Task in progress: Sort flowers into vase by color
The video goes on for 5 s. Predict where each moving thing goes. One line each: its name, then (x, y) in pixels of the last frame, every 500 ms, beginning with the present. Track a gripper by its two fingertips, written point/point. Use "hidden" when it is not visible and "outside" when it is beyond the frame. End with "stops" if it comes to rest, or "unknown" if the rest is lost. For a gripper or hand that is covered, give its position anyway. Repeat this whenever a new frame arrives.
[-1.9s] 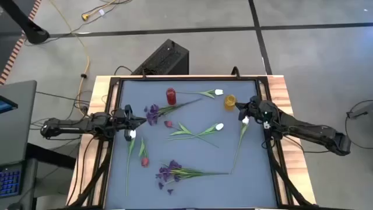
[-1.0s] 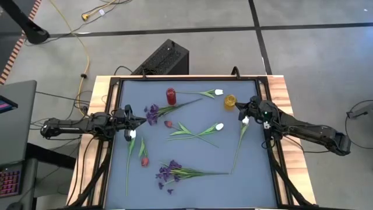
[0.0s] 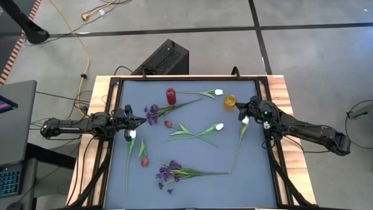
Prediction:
white tulip: (240, 141) (240, 141) (240, 141) (240, 141) (240, 141) (240, 141) (240, 141) (239, 138) (237, 130) (235, 122) (237, 100)
robot's left gripper: (147, 121)/(147, 121) (147, 120)/(147, 120) (147, 121)/(147, 121) (147, 119)/(147, 119) (147, 117)/(147, 120) (151, 113)/(152, 119) (155, 112)/(156, 118) stops
robot's right gripper: (236, 104)/(236, 104) (236, 104)/(236, 104) (236, 104)/(236, 104) (233, 103)/(233, 103) (230, 114)/(230, 113) (236, 140)/(236, 140) (241, 141)/(246, 141) (237, 140)/(244, 140) (239, 141)/(239, 141) (235, 128)/(235, 128) (230, 104)/(231, 104)

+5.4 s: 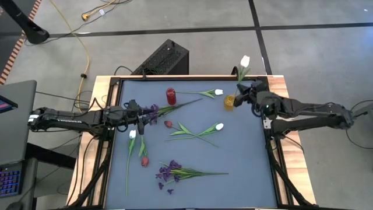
white tulip: (240, 80) (240, 70) (235, 71) (231, 76) (229, 85) (226, 97) stops
robot's left gripper: (154, 111)/(156, 116) (153, 110)/(155, 115) (152, 111)/(155, 115) (152, 112)/(155, 116) (152, 113)/(155, 117) (154, 116)/(156, 120) (160, 125)/(161, 130) (146, 138)/(148, 142) (128, 151)/(133, 153) (128, 157)/(133, 159) (129, 159)/(133, 161)
robot's right gripper: (238, 84)/(238, 84) (239, 72)/(239, 72) (234, 75)/(234, 75) (230, 80)/(230, 80) (232, 88)/(233, 87) (232, 102)/(237, 98) (228, 121)/(231, 117) (223, 134)/(227, 129) (216, 138)/(218, 133) stops

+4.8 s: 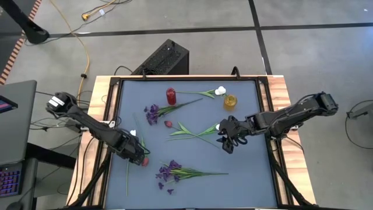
white tulip: (130, 158) (140, 152) (159, 135) (171, 114) (181, 114) (182, 112) (184, 111) (193, 108) (218, 100) (243, 87) (247, 80)
red tulip: (142, 145) (145, 145) (153, 146) stops
robot's left gripper: (128, 158)/(134, 161) (140, 160)/(140, 160) (159, 134)/(159, 134) (178, 118)/(178, 118) (185, 123)/(185, 123) (186, 120)/(186, 120) (186, 119)/(186, 119) (186, 117)/(185, 122) (177, 107)/(178, 115) stops
robot's right gripper: (217, 141)/(219, 135) (216, 140)/(218, 134) (211, 139)/(213, 133) (199, 128)/(200, 122) (187, 127)/(189, 121) (182, 127)/(184, 122) (183, 124)/(183, 123) (188, 121)/(188, 121) (219, 111)/(219, 111) (241, 96)/(241, 96) (246, 85)/(246, 85)

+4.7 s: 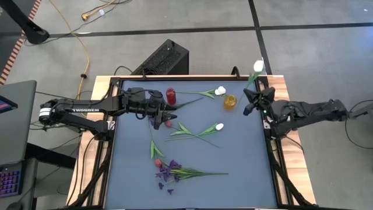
white tulip: (249, 82) (246, 78) (241, 76) (235, 79) (231, 83) (224, 83) stops
robot's left gripper: (177, 109)/(177, 116) (177, 110)/(177, 116) (177, 112)/(177, 119) (176, 115)/(177, 121) (176, 115)/(177, 121) (176, 115)/(177, 121) (179, 116)/(180, 123) (192, 96)/(193, 103) (191, 89)/(192, 96) (181, 86)/(182, 93) (179, 91)/(180, 96)
robot's right gripper: (244, 90)/(244, 90) (245, 80)/(245, 80) (239, 81)/(239, 81) (234, 84)/(235, 84) (232, 90)/(235, 88) (230, 100)/(236, 96) (228, 123)/(231, 118) (228, 131)/(231, 126) (224, 138)/(227, 132) stops

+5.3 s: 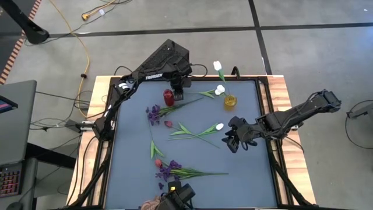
white tulip: (203, 93) (204, 87) (210, 73) (212, 45) (218, 48) (227, 73) (226, 89) (222, 85) (227, 89) stops
robot's left gripper: (180, 93)/(180, 95) (182, 90)/(182, 90) (189, 81)/(189, 81) (189, 57)/(189, 57) (189, 67)/(189, 67) (196, 92)/(196, 92) (199, 98)/(199, 98) (194, 96)/(194, 96) (196, 96)/(196, 96) stops
robot's right gripper: (222, 140)/(226, 135) (222, 140)/(226, 135) (222, 140)/(226, 134) (221, 138)/(224, 133) (208, 111)/(209, 103) (212, 92)/(212, 83) (203, 95)/(202, 86) (201, 99)/(201, 90) (203, 100)/(202, 91) (203, 98)/(203, 91) (203, 96)/(202, 90)

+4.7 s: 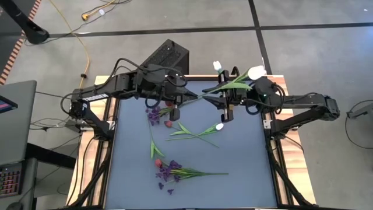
white tulip: (227, 87) (228, 86) (230, 81) (246, 67) (250, 67) (245, 75) (243, 81) (242, 85) stops
robot's left gripper: (197, 97)/(197, 97) (197, 97)/(197, 97) (196, 96)/(196, 98) (174, 78)/(177, 88) (169, 85)/(173, 94) (162, 83)/(166, 90) (162, 83)/(165, 91) (162, 84)/(166, 91) (162, 85)/(166, 92) (171, 99)/(172, 107) (179, 123)/(178, 131)
robot's right gripper: (203, 97)/(202, 91) (203, 95)/(202, 90) (202, 93)/(202, 93) (230, 68)/(230, 67) (238, 78)/(238, 77) (234, 85)/(235, 85) (234, 90)/(235, 89) (234, 96)/(237, 94) (238, 107)/(244, 102) (230, 131)/(234, 126) (216, 147)/(220, 141)

